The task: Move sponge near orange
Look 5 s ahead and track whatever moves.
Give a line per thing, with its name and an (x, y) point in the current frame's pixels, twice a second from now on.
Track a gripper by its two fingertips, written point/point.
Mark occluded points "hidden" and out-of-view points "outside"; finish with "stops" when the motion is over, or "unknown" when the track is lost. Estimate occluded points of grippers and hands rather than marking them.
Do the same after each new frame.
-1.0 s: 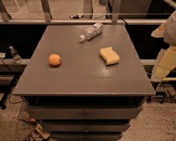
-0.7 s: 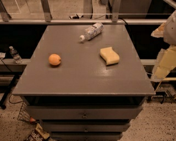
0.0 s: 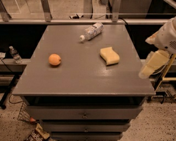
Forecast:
yellow sponge: (110, 56) (110, 56) (110, 56) (110, 55) (109, 54) (110, 49) (108, 48) (104, 48) (94, 48) (86, 50) (79, 51)
robot gripper with yellow fingers: (142, 76)/(146, 41) (129, 71)/(134, 42) (115, 65)/(122, 43) (111, 65)/(117, 46) (108, 64)/(112, 51) (111, 58)/(114, 46) (109, 57)/(112, 45) (106, 57)/(109, 45) (97, 57)/(100, 45) (89, 58)/(90, 46) (84, 60)/(84, 48)

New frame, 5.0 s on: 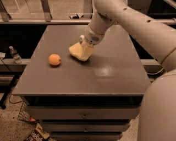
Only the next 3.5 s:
yellow sponge: (79, 51) (75, 53) (71, 55) (71, 57) stops
robot gripper with yellow fingers: (84, 60)/(84, 48) (80, 62)/(80, 49) (77, 64)/(77, 51) (76, 65)/(76, 53) (76, 66)/(76, 53) (76, 68)/(75, 51) (79, 69)/(77, 44) (83, 70)/(81, 39)

